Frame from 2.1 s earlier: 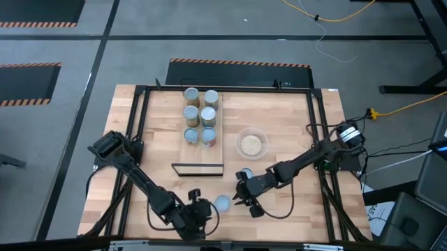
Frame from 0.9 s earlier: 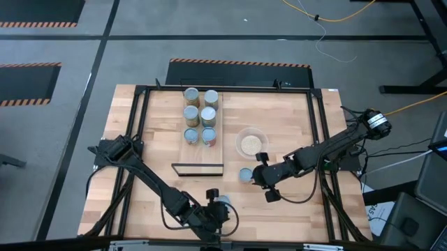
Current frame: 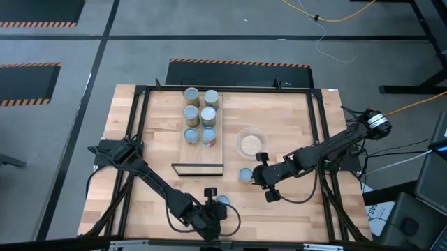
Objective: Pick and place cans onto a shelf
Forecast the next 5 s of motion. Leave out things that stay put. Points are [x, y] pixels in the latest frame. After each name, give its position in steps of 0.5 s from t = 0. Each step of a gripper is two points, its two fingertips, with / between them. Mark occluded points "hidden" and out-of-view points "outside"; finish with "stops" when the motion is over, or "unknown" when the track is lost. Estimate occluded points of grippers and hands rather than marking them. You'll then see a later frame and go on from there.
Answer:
yellow-labeled can with silver lid: [222, 204] [223, 204] [223, 204] [222, 206] [219, 199] [209, 175] [184, 146] [179, 142] [185, 150] [188, 154] [189, 154]
robot's left gripper: [225, 209]/[225, 214] [225, 208]/[225, 213] [225, 208]/[225, 212] [223, 212]/[223, 212] [224, 211]/[224, 212] [209, 180]/[209, 181] [185, 152]/[185, 153] [180, 148]/[180, 148] [188, 156]/[188, 156] [190, 160]/[190, 160] [190, 159]/[190, 161]

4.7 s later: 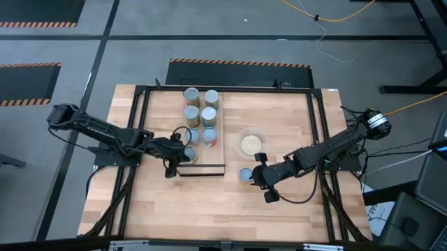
robot's left gripper: [190, 160]/[190, 160] [190, 159]/[190, 162] [192, 158]/[191, 161] [192, 152]/[192, 155] [194, 144]/[193, 148] [193, 148]/[192, 151] stops
robot's right gripper: [251, 185]/[250, 179] [251, 185]/[250, 179] [251, 185]/[250, 179] [251, 185]/[250, 179] [252, 184]/[251, 179] [250, 183]/[249, 178] [249, 181]/[248, 176] [248, 178]/[248, 178] stops

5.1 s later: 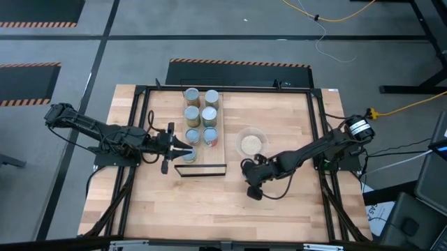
robot's right gripper: [246, 181]/[247, 178] [253, 178]/[251, 175] [256, 175]/[254, 172] [255, 177]/[253, 174] [252, 176]/[252, 176] [252, 176]/[252, 176] [249, 176]/[250, 173] [250, 177]/[250, 173] [262, 175]/[261, 171] [258, 175]/[257, 171] [253, 177]/[252, 173]

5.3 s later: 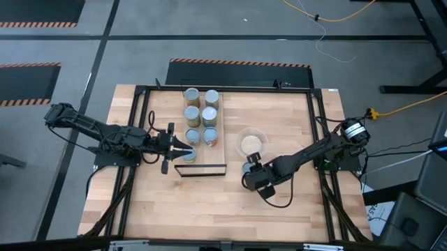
orange-labeled can with silver lid: [248, 169] [246, 169] [244, 168] [233, 161] [221, 154] [213, 152] stops
robot's left gripper: [193, 148]/[192, 152] [193, 149]/[192, 152] [186, 150]/[186, 153] [175, 153]/[174, 156] [178, 145]/[178, 149] stops
robot's right gripper: [252, 177]/[251, 173] [251, 176]/[251, 174] [247, 175]/[247, 175] [239, 161]/[239, 160] [224, 155]/[224, 154] [215, 158]/[215, 158] [213, 160]/[213, 160] stops

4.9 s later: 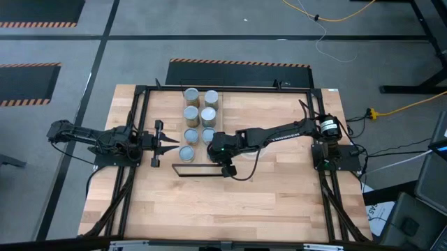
robot's right gripper: [214, 163]/[212, 157] [214, 163]/[212, 157] [214, 163]/[213, 157] [216, 162]/[216, 156] [221, 157]/[221, 151] [223, 154]/[225, 149] [222, 154]/[224, 149] [224, 158]/[226, 153] [227, 153]/[230, 149] [223, 152]/[227, 149] [221, 153]/[225, 150]

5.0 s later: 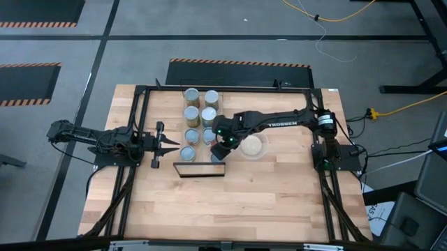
robot's right gripper: [221, 153]/[225, 150] [221, 156]/[225, 153] [222, 155]/[223, 154] [220, 154]/[220, 153] [218, 153]/[218, 153] [214, 153]/[213, 152] [214, 153]/[213, 151] [214, 154]/[213, 151] [214, 153]/[214, 151] [217, 154]/[218, 152] [219, 158]/[221, 157]

